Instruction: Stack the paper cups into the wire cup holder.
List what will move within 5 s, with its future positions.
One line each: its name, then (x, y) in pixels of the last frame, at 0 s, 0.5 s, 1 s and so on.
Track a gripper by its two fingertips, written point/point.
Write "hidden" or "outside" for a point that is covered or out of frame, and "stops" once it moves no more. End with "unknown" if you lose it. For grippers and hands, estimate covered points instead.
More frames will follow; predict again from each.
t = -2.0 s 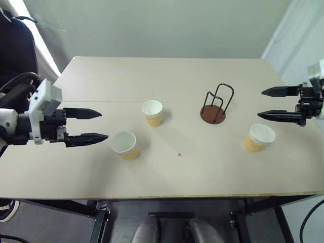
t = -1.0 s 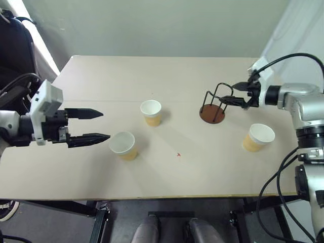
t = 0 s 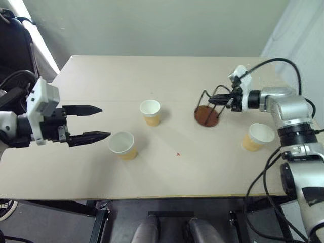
wire cup holder with wooden base: (211, 108) (183, 139) (178, 151) stops
yellow paper cup: (258, 137) (256, 137) (256, 137) (256, 137) (256, 137) (256, 137) (247, 121) (224, 81) (191, 117) (184, 135) (178, 147)
left gripper: (102, 110)/(111, 134) (105, 110)/(113, 133) (106, 112)/(114, 134) (110, 110)/(117, 134) (123, 106)/(127, 134) (132, 105)/(134, 135) (128, 106)/(131, 136) (124, 106)/(128, 136) (124, 108)/(129, 137) (123, 115)/(128, 143) (123, 127)/(126, 154)
right gripper: (210, 98)/(208, 101) (191, 134)/(193, 137) (182, 149)/(184, 154) (197, 140)/(199, 150) (240, 116)/(240, 139) (253, 128)/(253, 148) (251, 122)/(247, 135) (239, 80)/(227, 94) (202, 116)/(195, 129) (191, 124)/(192, 141) (209, 114)/(218, 138)

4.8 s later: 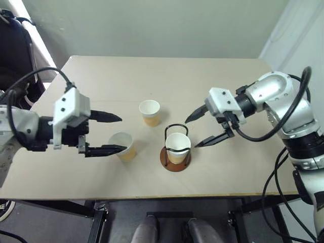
wire cup holder with wooden base: (176, 150) (176, 150) (176, 150) (176, 150) (178, 150) (180, 149) (181, 148) (181, 148) (181, 148) (185, 148) (185, 148)
yellow paper cup: (178, 147) (178, 147) (178, 147) (178, 147) (179, 148) (182, 147) (184, 147) (184, 147) (184, 147) (188, 146) (188, 146)
yellow paper cup: (123, 146) (123, 146) (123, 146) (123, 146) (148, 123) (176, 109) (180, 122) (181, 131) (185, 142) (189, 143) (189, 143)
yellow paper cup: (151, 113) (151, 113) (151, 113) (151, 113) (152, 113) (155, 113) (157, 113) (157, 113) hidden (159, 112) (159, 112)
left gripper: (122, 120)/(127, 147) (126, 137)/(125, 164) (129, 146)/(127, 169) (127, 149)/(127, 160) (146, 126)/(150, 135) (170, 110)/(175, 122) (176, 125)/(178, 135) (180, 128)/(175, 141) (180, 114)/(169, 135) (161, 99)/(161, 119) (160, 108)/(160, 120)
right gripper: (185, 123)/(194, 147) (246, 102)/(254, 126) (246, 105)/(251, 129) (248, 104)/(252, 128) (251, 101)/(254, 127) (254, 100)/(255, 128) (254, 102)/(254, 130) (254, 102)/(253, 131) (253, 104)/(252, 132) (254, 103)/(251, 131) (255, 108)/(252, 136)

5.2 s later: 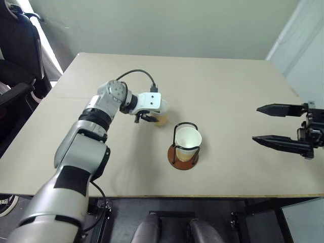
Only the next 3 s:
yellow paper cup: (188, 146) (188, 146) (188, 146) (188, 146) (188, 146) (184, 146) (181, 146)
yellow paper cup: (189, 143) (189, 143) (189, 143) (189, 143) (189, 143) (185, 143) (182, 143)
yellow paper cup: (159, 112) (169, 95) (192, 111) (191, 128) (190, 140) (186, 141) (183, 140)
left gripper: (160, 111)/(159, 121) (167, 98)/(170, 103) (185, 110)/(189, 122) (188, 121)/(183, 134) (196, 119)/(177, 142) (123, 113)/(122, 135) (106, 118)/(111, 138)
right gripper: (256, 110)/(252, 138) (260, 106)/(255, 134) (260, 104)/(255, 132) (261, 106)/(255, 134) (258, 106)/(252, 134) (273, 119)/(273, 146) (264, 110)/(267, 135)

